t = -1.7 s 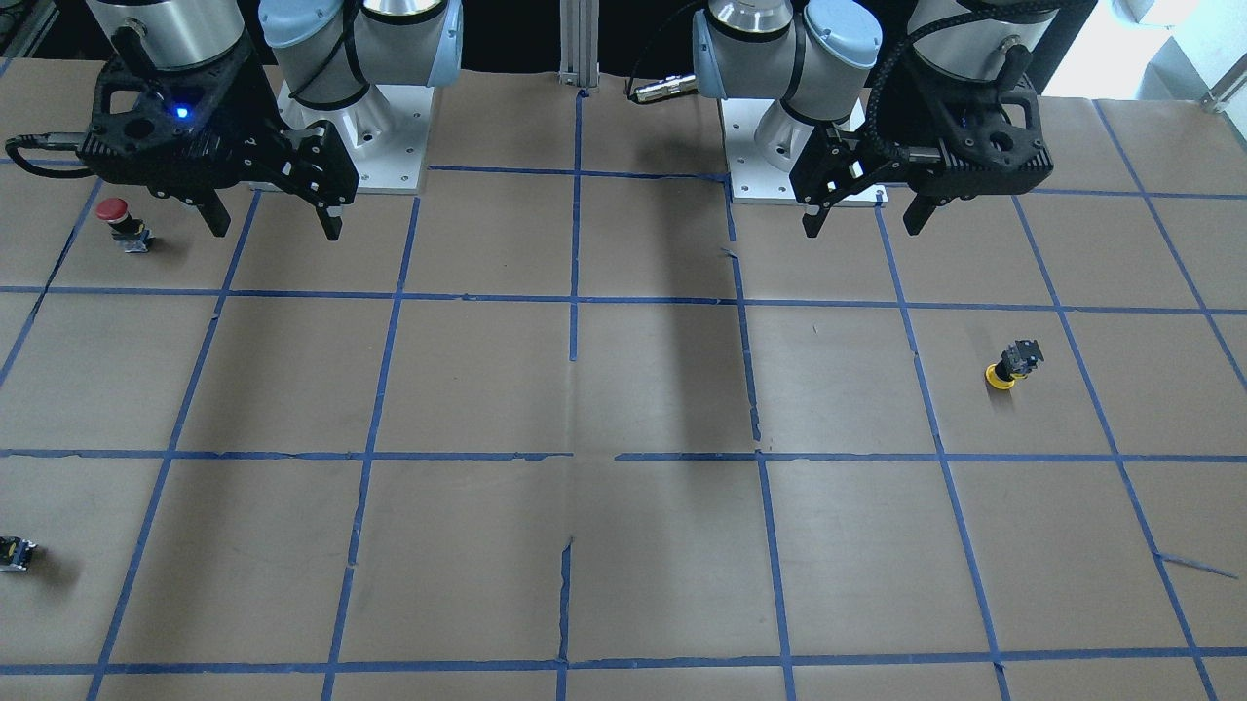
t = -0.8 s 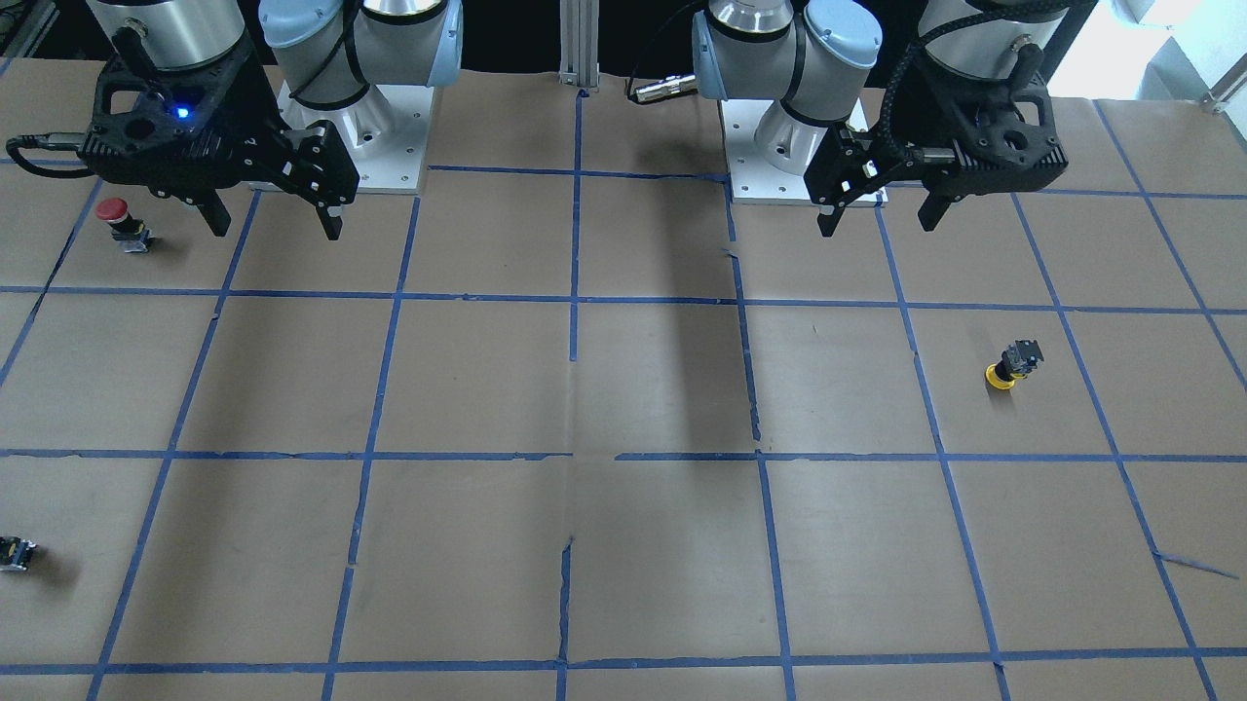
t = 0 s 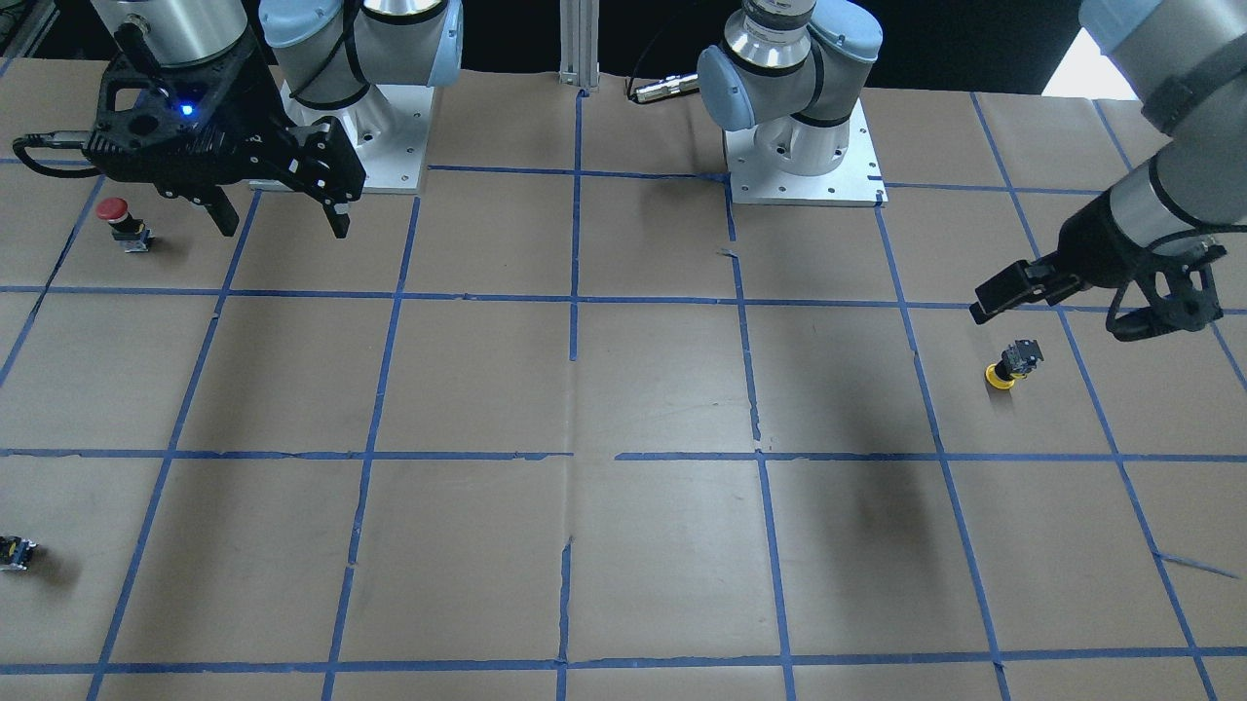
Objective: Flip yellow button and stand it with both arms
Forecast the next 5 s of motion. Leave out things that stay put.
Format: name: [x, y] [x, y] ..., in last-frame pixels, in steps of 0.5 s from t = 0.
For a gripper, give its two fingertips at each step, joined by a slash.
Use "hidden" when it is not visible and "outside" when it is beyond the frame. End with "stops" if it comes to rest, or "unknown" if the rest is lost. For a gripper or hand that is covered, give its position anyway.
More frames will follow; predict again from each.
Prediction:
yellow push button: [1013, 364] [1013, 364] [1012, 364] [1011, 365] [1010, 366] [985, 361] [907, 328] [780, 258] [653, 188] [554, 124] [508, 69]
robot's left gripper: [1041, 295]/[974, 312] [1075, 336]/[1016, 348] [1057, 351]/[1001, 357] [1038, 360]/[997, 363] [1022, 365]/[1001, 367] [1000, 361]/[981, 362] [916, 346]/[901, 344] [752, 299]/[744, 293] [619, 190]/[613, 176] [533, 91]/[529, 66] [511, 73]/[508, 44]
robot's right gripper: [341, 234]/[237, 232] [343, 233]/[240, 232] [343, 233]/[240, 231] [344, 233]/[241, 232] [345, 235]/[242, 233] [345, 236]/[243, 234] [343, 236]/[240, 234] [294, 239]/[191, 234] [226, 209]/[156, 204] [242, 162]/[219, 169] [262, 139]/[251, 156]

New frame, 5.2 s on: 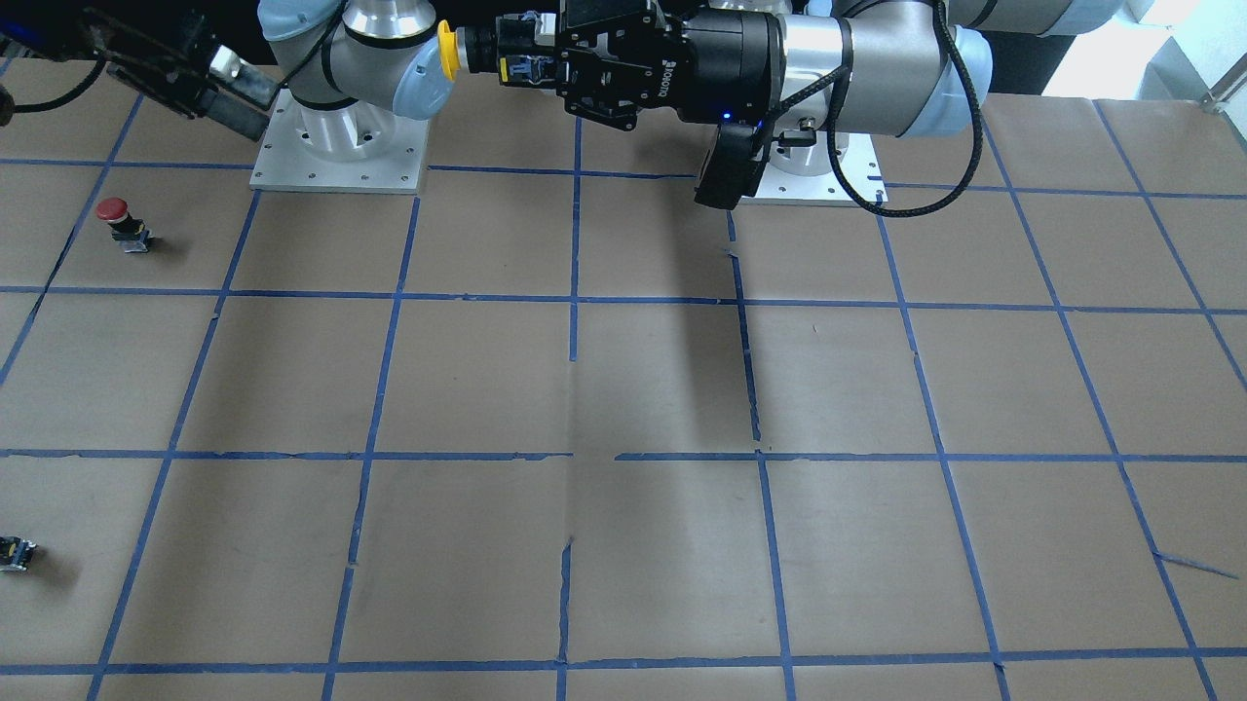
yellow push button: [493, 51] [487, 46] [484, 39] [482, 32] [481, 27] stops
robot's left gripper: [502, 69]/[498, 40] [493, 66]/[491, 41] [492, 55]/[491, 30] [488, 49]/[489, 24] [487, 41]/[487, 15] [487, 33]/[487, 6] stops
robot's right gripper: [276, 106]/[265, 135] outside/[318, 67] [318, 3]/[348, 80] [401, 8]/[411, 76] [439, 2]/[441, 64] [462, 23]/[460, 55] [464, 36]/[460, 57] [463, 27]/[459, 52] [458, 4]/[452, 49] outside/[461, 26] outside/[462, 22]

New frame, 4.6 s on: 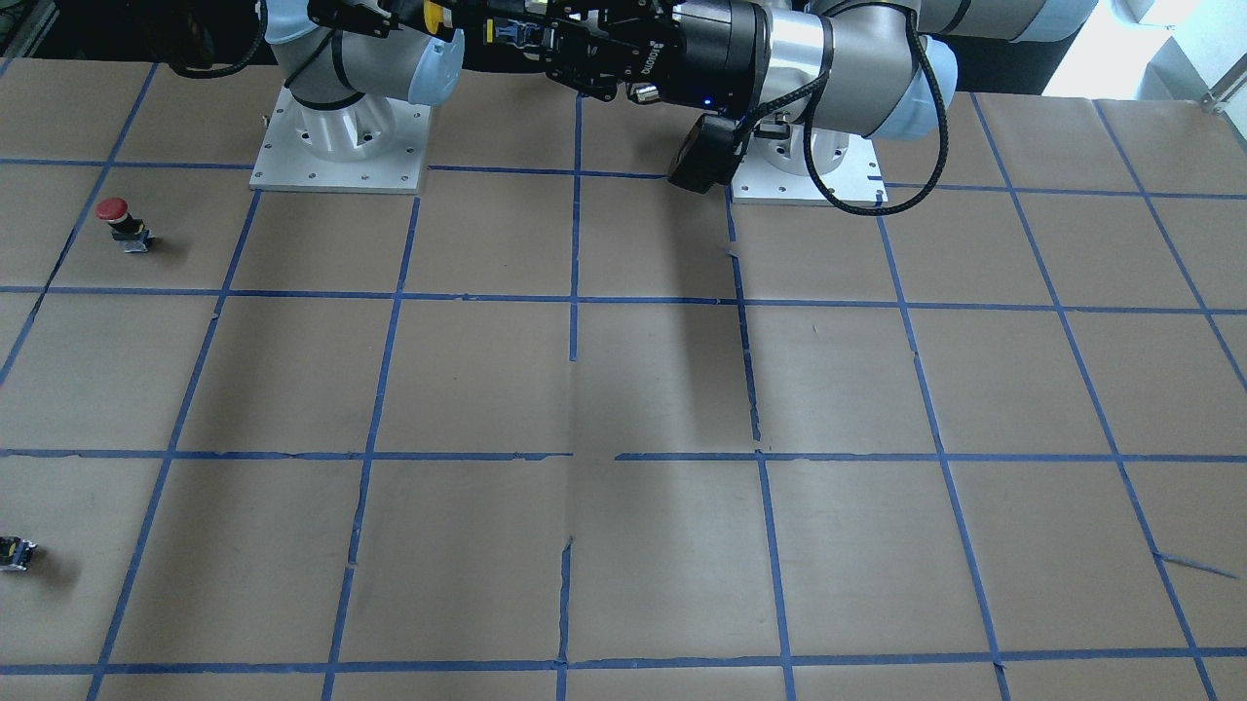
yellow push button: [481, 18] [474, 20] [467, 22] [441, 51] [393, 108] [326, 160] [233, 211] [153, 261] [103, 309] [57, 355] [73, 365]
robot's left gripper: [486, 30]/[486, 3] [486, 30]/outside [503, 46]/outside [522, 86]/[507, 11] [587, 177]/[561, 119] [626, 211]/[601, 162] [689, 271]/[653, 244] [787, 320]/[728, 314] [858, 294]/[778, 297] [884, 275]/[797, 281] [888, 268]/[798, 272]
robot's right gripper: outside/[462, 24] outside/[461, 21] outside/[455, 23] outside/[426, 41] [391, 86]/[363, 124] [336, 143]/[302, 173] [267, 201]/[242, 230] [141, 250]/[121, 277] [64, 317]/[43, 342] [57, 349]/[35, 373] [72, 354]/[50, 379]

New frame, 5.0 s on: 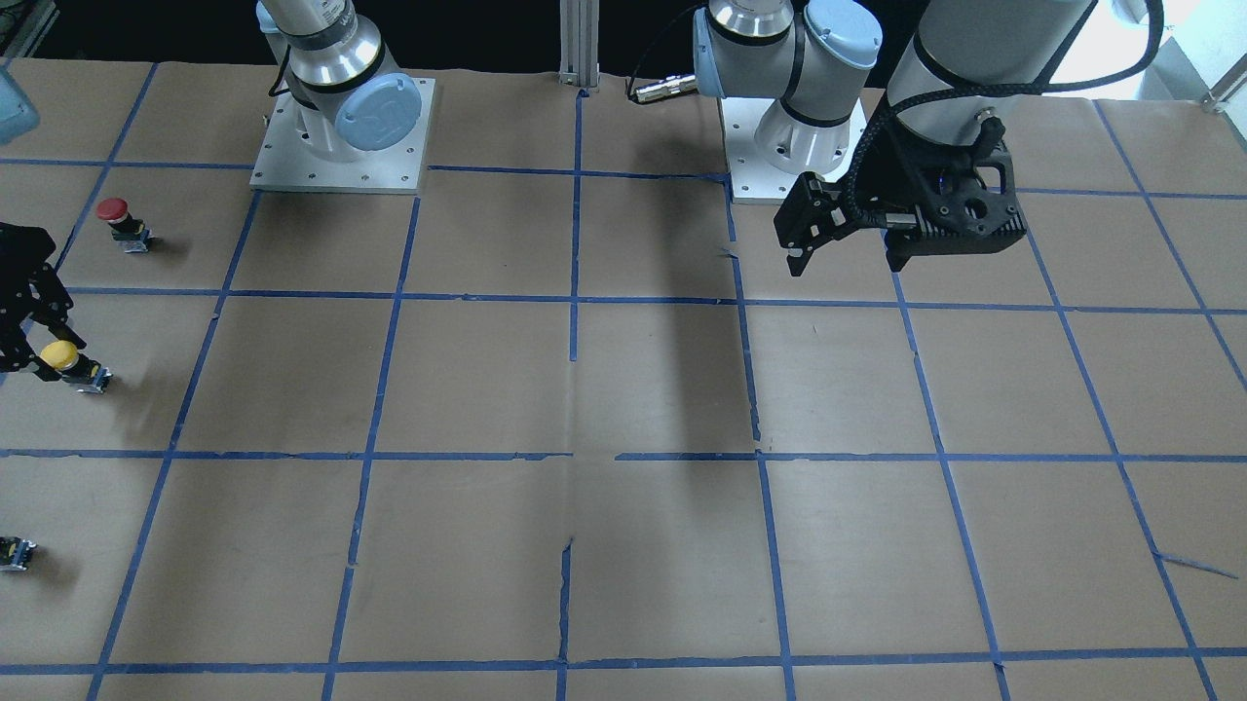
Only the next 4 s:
robot's left gripper: [888, 267]/[798, 271] [891, 262]/[800, 266] [895, 261]/[804, 265] [898, 262]/[807, 266] [889, 246]/[798, 249] [874, 234]/[783, 234] [869, 233]/[778, 233] [875, 229]/[783, 230] [886, 230]/[794, 232]
robot's right gripper: [73, 354]/[51, 380] [60, 329]/[8, 383] [16, 284]/outside [49, 224]/outside [256, 212]/[154, 254] [401, 193]/[299, 218] [422, 202]/[319, 216] [433, 201]/[331, 215] [436, 204]/[335, 219]

